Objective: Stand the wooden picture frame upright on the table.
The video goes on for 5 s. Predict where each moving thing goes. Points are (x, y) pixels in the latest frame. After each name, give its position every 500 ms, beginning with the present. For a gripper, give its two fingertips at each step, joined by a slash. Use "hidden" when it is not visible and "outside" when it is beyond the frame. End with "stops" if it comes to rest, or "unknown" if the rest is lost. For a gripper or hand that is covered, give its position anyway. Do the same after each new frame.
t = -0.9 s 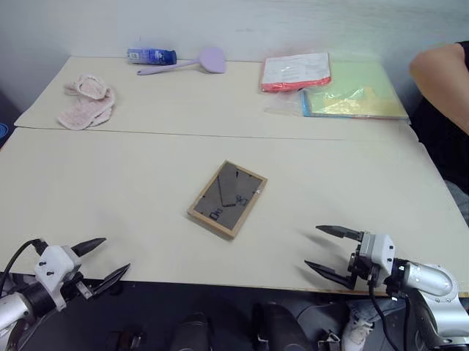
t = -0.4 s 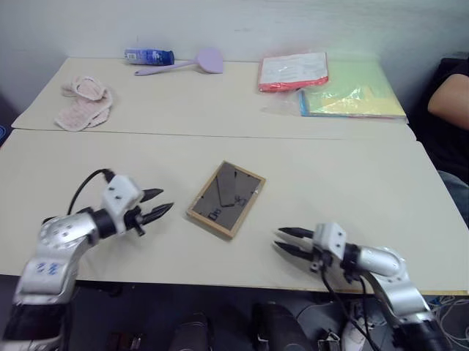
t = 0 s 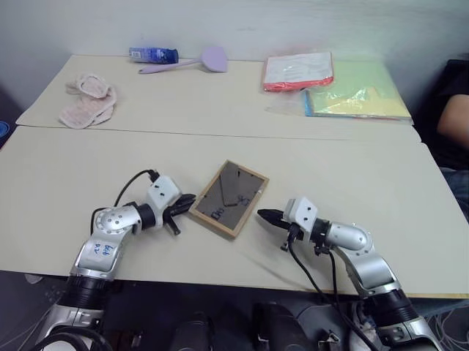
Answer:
wooden picture frame: (228, 200) (234, 204) (234, 201) (235, 199) (234, 194) (235, 194) (237, 194) (234, 196) (233, 202) (233, 178) (254, 176)
left gripper: (196, 195)/(196, 200) (196, 216)/(200, 220) (207, 214)/(207, 218) (217, 212)/(215, 215) (223, 208)/(218, 213) (223, 207)/(219, 213) (224, 207)/(220, 213) (218, 204)/(215, 210) (216, 206)/(213, 212) (177, 186)/(171, 194) (173, 196)/(184, 227)
right gripper: (257, 211)/(257, 213) (262, 205)/(262, 207) (262, 206)/(262, 209) (263, 207)/(262, 211) (264, 197)/(259, 210) (260, 189)/(256, 213) (256, 181)/(252, 217) (259, 179)/(257, 217) (248, 181)/(251, 202) (245, 172)/(247, 187) (254, 198)/(258, 193)

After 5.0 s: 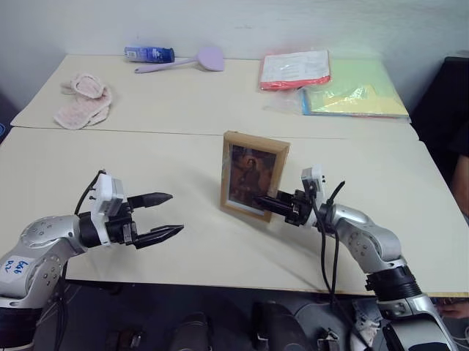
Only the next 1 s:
wooden picture frame: (254, 176) (253, 187) (253, 198)
left gripper: (173, 196)/(184, 227) (164, 205)/(175, 235) (155, 214)/(166, 243)
right gripper: (254, 198)/(258, 193) (269, 205)/(267, 216) (284, 211)/(276, 239)

